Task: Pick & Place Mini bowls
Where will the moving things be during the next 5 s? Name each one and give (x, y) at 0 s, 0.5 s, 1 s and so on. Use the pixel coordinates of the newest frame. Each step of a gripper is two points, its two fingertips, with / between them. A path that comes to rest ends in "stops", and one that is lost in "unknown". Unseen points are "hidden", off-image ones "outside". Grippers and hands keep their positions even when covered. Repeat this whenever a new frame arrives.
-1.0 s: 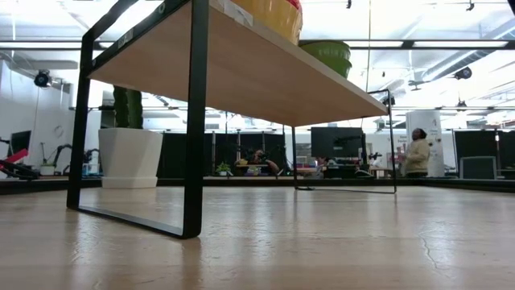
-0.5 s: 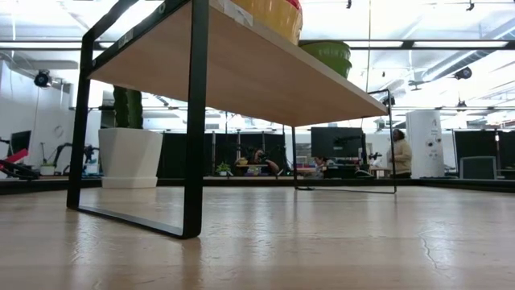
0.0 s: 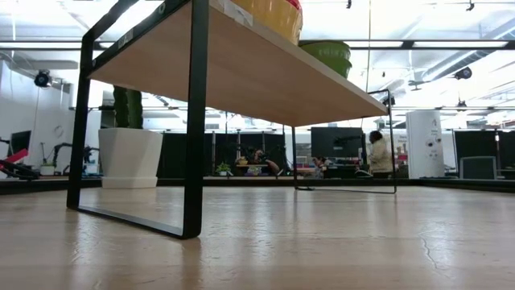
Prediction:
left gripper: outside outside outside outside (93, 35)/(81, 30) (98, 48)/(87, 43) (101, 61)/(90, 56) stops
right gripper: outside outside outside outside outside (443, 39)/(455, 34) (445, 63)/(459, 58) stops

